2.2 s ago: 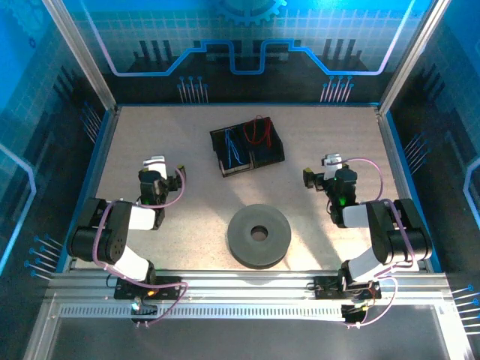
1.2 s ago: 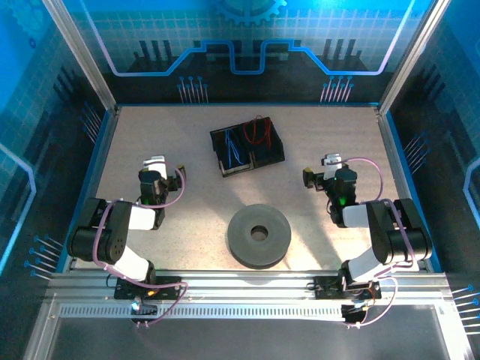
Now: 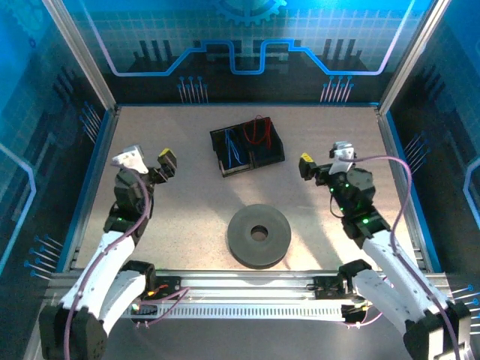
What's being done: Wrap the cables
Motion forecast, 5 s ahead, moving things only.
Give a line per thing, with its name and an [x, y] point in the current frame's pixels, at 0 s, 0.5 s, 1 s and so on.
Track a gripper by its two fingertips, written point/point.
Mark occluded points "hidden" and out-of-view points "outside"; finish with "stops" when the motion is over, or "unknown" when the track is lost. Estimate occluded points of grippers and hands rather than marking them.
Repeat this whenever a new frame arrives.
blue cable: [233, 148] [233, 148] [233, 148] [233, 148] [233, 146] [235, 137] [238, 128] [257, 143] [265, 152] [264, 155] [265, 158]
robot's left gripper: [140, 157]/[166, 150] [172, 181]/[189, 169] [196, 203]/[211, 189] [201, 210]/[217, 198] [198, 209]/[215, 198] [196, 206]/[213, 194] [188, 193]/[205, 183] [208, 178]/[218, 173] [245, 176]/[255, 178] [263, 178]/[274, 185] [238, 169]/[239, 169]
robot's right gripper: [306, 154]/[335, 149] [298, 174]/[320, 173] [248, 176]/[265, 169] [226, 158]/[238, 152] [228, 148]/[234, 145] [233, 148]/[233, 148] [246, 132]/[246, 132] [283, 154]/[283, 153] [280, 161]/[281, 161] [279, 163]/[279, 163] [303, 164]/[304, 164]

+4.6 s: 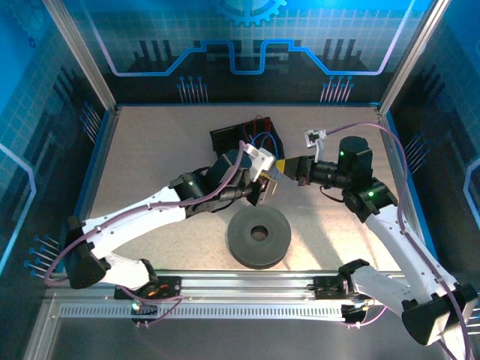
blue cable: [264, 155] [265, 159] [262, 152] [261, 146] [266, 144] [265, 144] [266, 143] [269, 141] [274, 146] [300, 140] [309, 144]
robot's left gripper: [268, 179]/[273, 183] [227, 164]/[227, 164] [227, 165]/[227, 165] [246, 158]/[246, 158] [247, 156]/[247, 156] [248, 157]/[248, 157] [247, 158]/[248, 159] [231, 143]/[231, 143] [243, 150]/[244, 150] [237, 152]/[254, 153] [216, 197]/[236, 195]
robot's right gripper: [278, 163]/[279, 163] [309, 163]/[309, 163] [304, 170]/[304, 170] [297, 170]/[307, 173] [283, 172]/[289, 169] [261, 178]/[271, 169] [259, 172]/[261, 169] [293, 166]/[294, 165] [286, 161]/[286, 161] [303, 150]/[304, 150] [319, 148]/[320, 148]

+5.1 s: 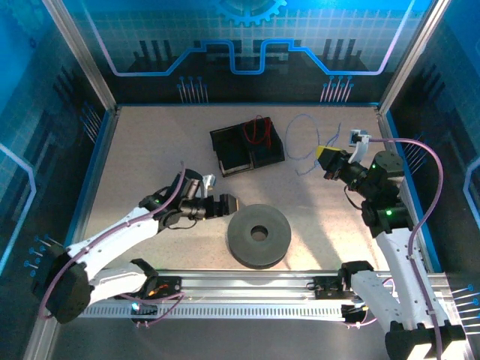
blue cable: [310, 145] [311, 145] [313, 148] [310, 158] [307, 167] [298, 176] [287, 185] [281, 192] [276, 194] [275, 190] [280, 183]
dark grey spool: [259, 236] [260, 236] [257, 213] [252, 210] [248, 208] [244, 208] [243, 209] [240, 211] [238, 212] [245, 207] [251, 208]
robot's left gripper: [216, 210]/[236, 206] [241, 224]/[249, 220] [254, 199]/[254, 199] [254, 195]/[257, 197] [249, 190]/[269, 202] [215, 181]/[241, 191] [220, 196]/[237, 201] [212, 192]/[234, 198] [219, 198]/[227, 200] [236, 196]/[237, 196] [242, 196]/[243, 196]
robot's right gripper: [319, 148]/[319, 148] [317, 150]/[318, 150] [316, 154]/[317, 154] [315, 164]/[315, 164] [312, 173]/[313, 173] [304, 174]/[305, 174] [290, 191]/[290, 191] [284, 197]/[285, 197] [281, 203]/[282, 202] [283, 201]/[284, 200] [286, 206]/[286, 205]

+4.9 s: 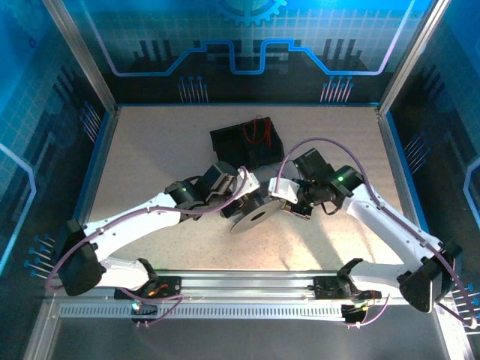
blue cable: [275, 185] [299, 176] [287, 182] [280, 179] [275, 180] [269, 180] [265, 181] [266, 179] [267, 178] [279, 181] [292, 183]
dark grey spool: [251, 207] [251, 211] [254, 215] [256, 215] [253, 214] [251, 216] [243, 218] [244, 216] [245, 214] [239, 218] [232, 221]
robot's left gripper: [243, 194]/[244, 195] [241, 198]/[242, 199] [247, 200]/[248, 201] [247, 200]/[248, 201] [246, 197]/[248, 201] [244, 192]/[250, 206] [243, 188]/[249, 201] [243, 190]/[247, 197] [243, 188]/[244, 188] [234, 171]/[243, 173] [233, 179]/[247, 180]
robot's right gripper: [285, 206]/[285, 205] [304, 185]/[304, 184] [293, 195]/[293, 195] [288, 204]/[288, 204] [286, 212]/[286, 211] [283, 210]/[283, 209] [281, 211]/[280, 211] [280, 208]/[279, 208] [281, 193]/[282, 192] [280, 199]/[280, 199] [275, 209]/[276, 209]

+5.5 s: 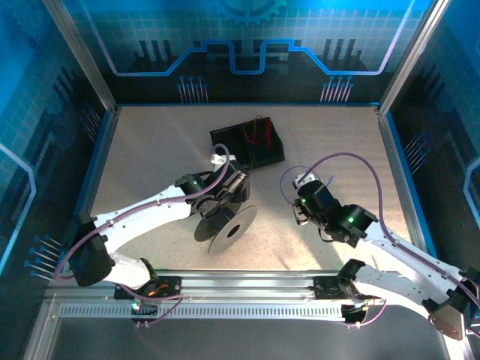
blue cable: [304, 186] [292, 190] [280, 195] [274, 197] [279, 195] [283, 193] [279, 191] [275, 192] [277, 199] stops
dark grey spool: [226, 225] [227, 220] [228, 215] [229, 211] [231, 208] [233, 205] [232, 201] [232, 197] [238, 193] [245, 187] [242, 184]
robot's left gripper: [221, 187]/[243, 187] [194, 196]/[224, 200] [209, 214]/[210, 214] [227, 191]/[228, 191] [217, 194]/[229, 192] [213, 195]/[224, 192] [220, 195]/[225, 193] [224, 194]/[225, 194] [227, 193]/[229, 192] [227, 195]/[248, 190] [226, 207]/[248, 204]
robot's right gripper: [300, 199]/[301, 199] [300, 199]/[300, 199] [292, 206]/[293, 205] [272, 225]/[273, 224] [265, 230]/[265, 230] [280, 217]/[280, 217] [271, 212]/[272, 211] [252, 219]/[253, 219] [249, 228]/[250, 227] stops

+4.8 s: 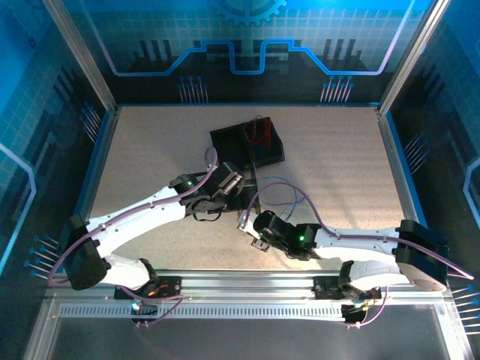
blue cable: [281, 198] [280, 197] [281, 195] [280, 186] [283, 188] [284, 193] [285, 196] [280, 192] stops
dark grey spool: [242, 184] [242, 185] [244, 186] [247, 187] [247, 188] [248, 192] [249, 194] [248, 191] [249, 194] [251, 197] [254, 202]
robot's left gripper: [224, 204]/[248, 200] [227, 209]/[249, 207] [241, 208]/[254, 206] [240, 207]/[253, 206] [236, 210]/[252, 209] [231, 213]/[255, 212] [242, 213]/[264, 212] [245, 219]/[266, 217] [244, 212]/[263, 210] [250, 212]/[268, 210] [250, 214]/[267, 211]
robot's right gripper: [251, 226]/[251, 226] [251, 227]/[251, 226] [256, 228]/[256, 227] [267, 207]/[267, 207] [263, 216]/[263, 216] [262, 221]/[262, 220] [268, 223]/[269, 222] [264, 219]/[265, 219] stops

